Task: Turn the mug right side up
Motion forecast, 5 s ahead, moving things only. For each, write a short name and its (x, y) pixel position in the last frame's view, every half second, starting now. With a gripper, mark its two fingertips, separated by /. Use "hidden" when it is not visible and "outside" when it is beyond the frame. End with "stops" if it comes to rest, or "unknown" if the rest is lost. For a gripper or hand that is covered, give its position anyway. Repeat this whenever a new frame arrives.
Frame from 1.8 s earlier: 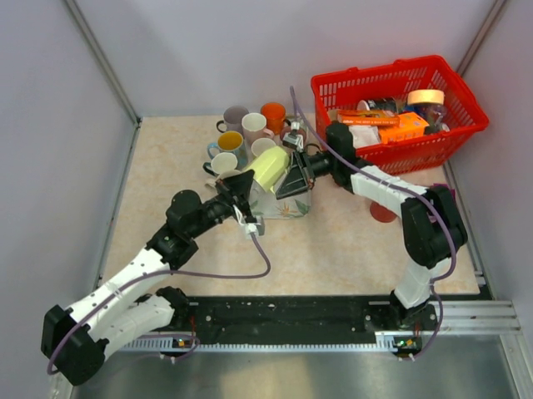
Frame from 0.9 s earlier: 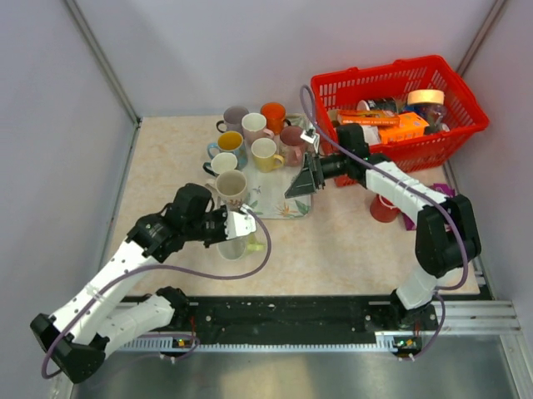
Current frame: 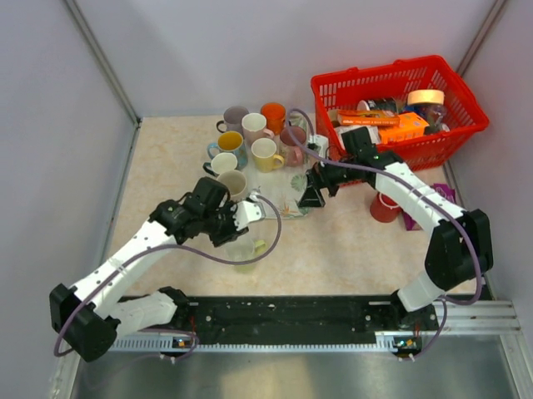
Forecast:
light green mug: (242, 253) (240, 255) (241, 255) (242, 256) (241, 257) (240, 257) (240, 257) (240, 257) (247, 251) (253, 245) (255, 246)
robot's left gripper: (232, 230)/(235, 239) (184, 213)/(203, 225) (149, 208)/(170, 203) (145, 208)/(166, 202) (147, 208)/(167, 202) (149, 209)/(169, 204) (200, 219)/(213, 223) (230, 240)/(240, 247) (251, 238)/(251, 238) (261, 232)/(258, 235) (263, 209)/(253, 223)
robot's right gripper: (299, 205)/(309, 189) (279, 230)/(277, 207) (260, 242)/(243, 219) (255, 243)/(232, 225) (252, 249)/(223, 239) (258, 252)/(232, 241) (291, 247)/(279, 219) (309, 215)/(318, 186) (325, 203)/(341, 176) (330, 202)/(348, 177) (326, 218)/(335, 189)

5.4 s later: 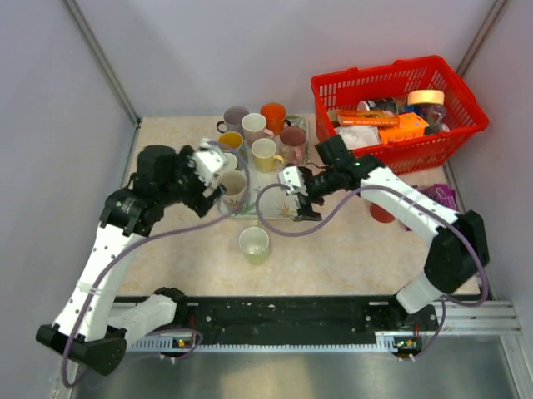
light green mug: (255, 245) (255, 245) (257, 248) (259, 251) (262, 239) (274, 199) (268, 179) (261, 177) stops
robot's left gripper: (199, 173)/(219, 197) (148, 189)/(177, 186) (151, 192)/(178, 188) (159, 189)/(183, 187) (161, 185)/(184, 182) (160, 180)/(182, 177) (159, 178)/(181, 175) (156, 179)/(180, 175) (162, 178)/(187, 175) (171, 173)/(194, 170) (177, 172)/(196, 168)
robot's right gripper: (294, 220)/(287, 189) (275, 243)/(252, 222) (278, 248)/(254, 231) (282, 255)/(274, 238) (279, 243)/(278, 239) (293, 201)/(294, 197) (281, 190)/(283, 187) (271, 189)/(275, 185) (302, 180)/(317, 163) (369, 204)/(390, 191) (369, 213)/(388, 200)

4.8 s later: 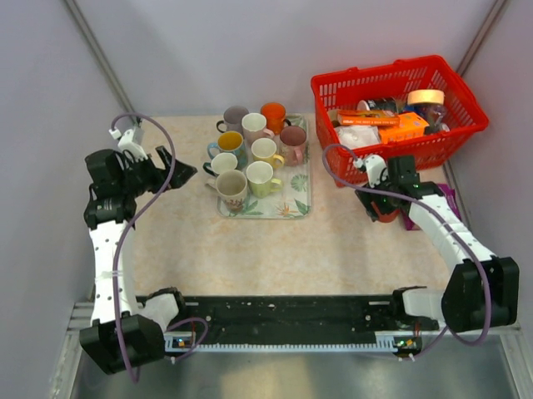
red mug: (386, 204) (385, 206) (335, 228) (333, 228) (331, 227) (320, 205) (299, 179) (280, 192) (261, 204) (251, 220) (257, 242)
robot's left gripper: (175, 173)/(195, 168) (177, 172)/(196, 168) (177, 171)/(196, 167) (176, 170)/(195, 169) (180, 170)/(202, 172) (200, 163)/(222, 184) (224, 158)/(235, 186) (251, 160)/(255, 182) (264, 171)/(264, 172) (246, 215)/(246, 215) (246, 234)/(247, 235)
robot's right gripper: (370, 212)/(389, 200) (364, 213)/(379, 203) (316, 219)/(326, 209) (344, 222)/(351, 205) (347, 237)/(349, 223) (344, 236)/(344, 233) (303, 180)/(303, 179) (283, 195)/(282, 195) (286, 189)/(282, 194) (311, 163)/(327, 150) (319, 174)/(338, 162)

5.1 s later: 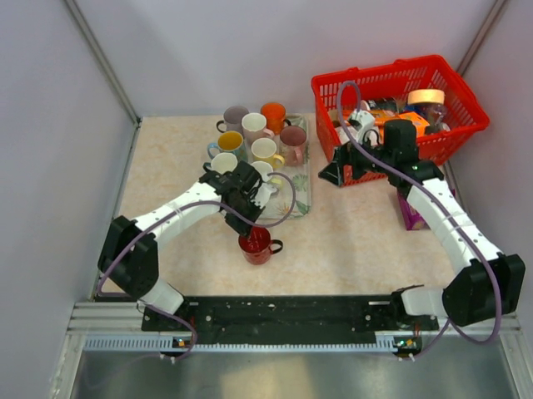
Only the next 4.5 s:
red mug: (257, 245) (256, 248) (256, 249) (256, 249) (263, 238) (280, 215) (298, 192) (300, 185) (295, 185) (295, 187)
robot's left gripper: (247, 236)/(247, 237) (245, 236)/(250, 240) (207, 179)/(219, 182) (172, 179)/(186, 177) (172, 184)/(184, 181) (173, 179)/(184, 177) (171, 175)/(182, 172) (169, 175)/(180, 172) (168, 175)/(179, 172) (162, 177)/(181, 173)
robot's right gripper: (319, 174)/(339, 161) (321, 184)/(339, 168) (293, 222)/(302, 197) (276, 255)/(280, 232) (274, 247)/(274, 245) (307, 222)/(308, 219) (316, 202)/(318, 200) (308, 198)/(311, 197) (296, 200)/(307, 196) (302, 168)/(329, 157)

